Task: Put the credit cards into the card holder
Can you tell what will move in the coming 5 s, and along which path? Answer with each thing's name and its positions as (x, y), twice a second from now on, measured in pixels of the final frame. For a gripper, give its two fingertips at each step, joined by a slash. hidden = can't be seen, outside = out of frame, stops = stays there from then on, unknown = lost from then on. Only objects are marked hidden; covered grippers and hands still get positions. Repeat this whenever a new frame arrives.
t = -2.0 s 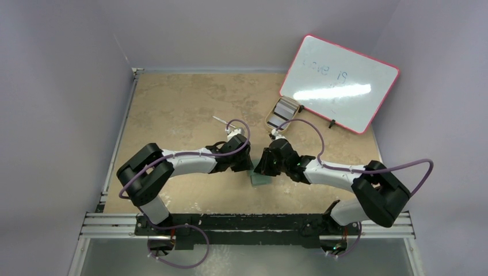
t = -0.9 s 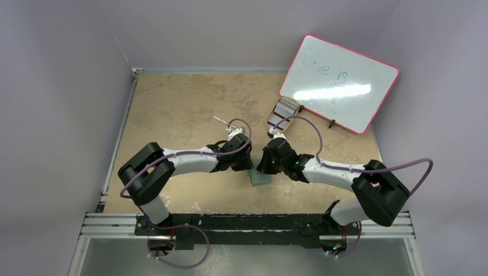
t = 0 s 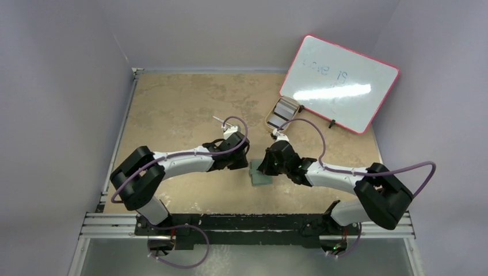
robot's left gripper: (243, 165)/(247, 164) (250, 166)/(254, 165) (251, 163)/(255, 163) (251, 163)/(255, 162) (251, 163)/(255, 162) (251, 163)/(255, 162) (251, 163)/(255, 162) (251, 163)/(255, 162) (252, 159)/(256, 159) (255, 167)/(258, 167) (255, 167)/(257, 167)

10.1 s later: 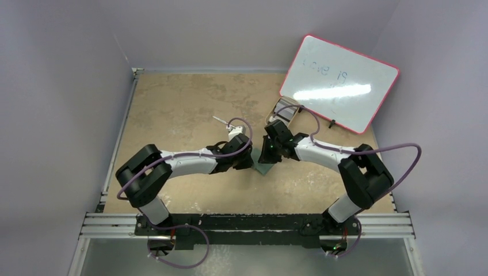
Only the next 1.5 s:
robot's left gripper: (249, 163)/(253, 163) (228, 127)/(242, 123) (197, 132)/(213, 127) (195, 135)/(211, 130)
robot's right gripper: (260, 161)/(261, 161) (271, 128)/(285, 130) (282, 131)/(302, 135) (283, 131)/(303, 135)

